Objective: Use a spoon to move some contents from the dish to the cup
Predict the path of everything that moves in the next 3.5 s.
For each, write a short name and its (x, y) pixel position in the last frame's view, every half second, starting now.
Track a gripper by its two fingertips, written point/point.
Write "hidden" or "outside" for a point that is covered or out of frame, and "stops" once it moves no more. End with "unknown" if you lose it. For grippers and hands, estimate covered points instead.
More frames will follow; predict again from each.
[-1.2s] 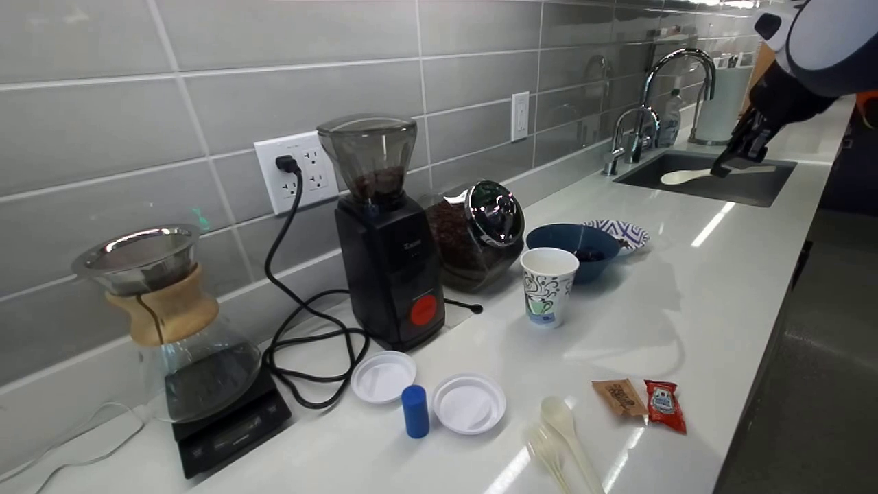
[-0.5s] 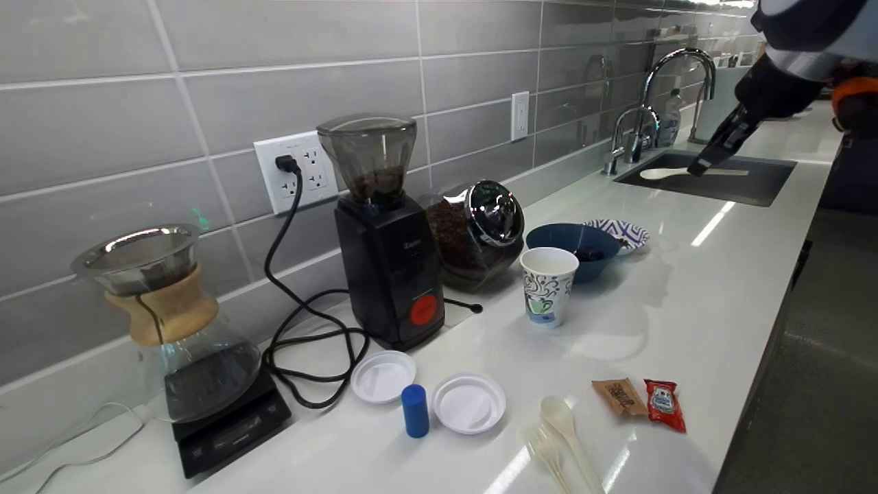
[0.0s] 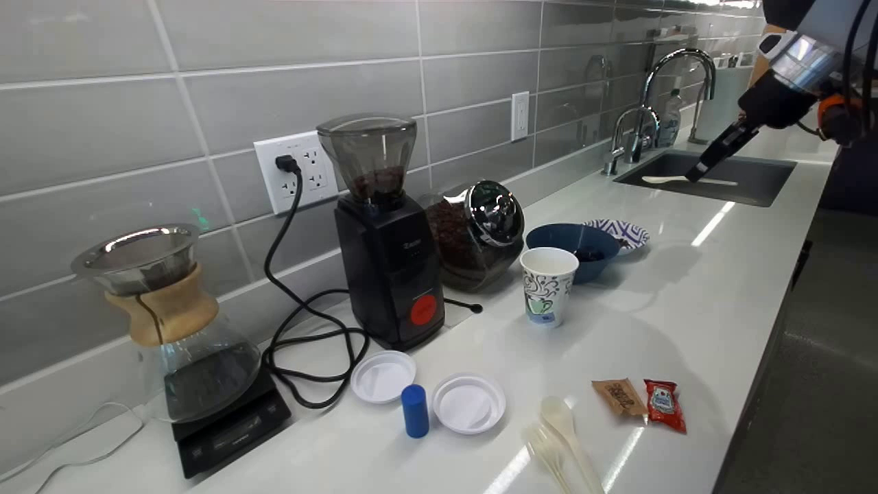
white plastic spoon: (686, 180) (657, 200) (628, 221) (620, 230) (620, 234) stops
gripper: (694, 178)/(692, 180) (658, 202)/(655, 204) (637, 221)/(635, 223) (630, 229)/(628, 231) (630, 233)/(628, 235) (630, 231)/(624, 235) (653, 205)/(636, 214) (700, 197)/(671, 200)

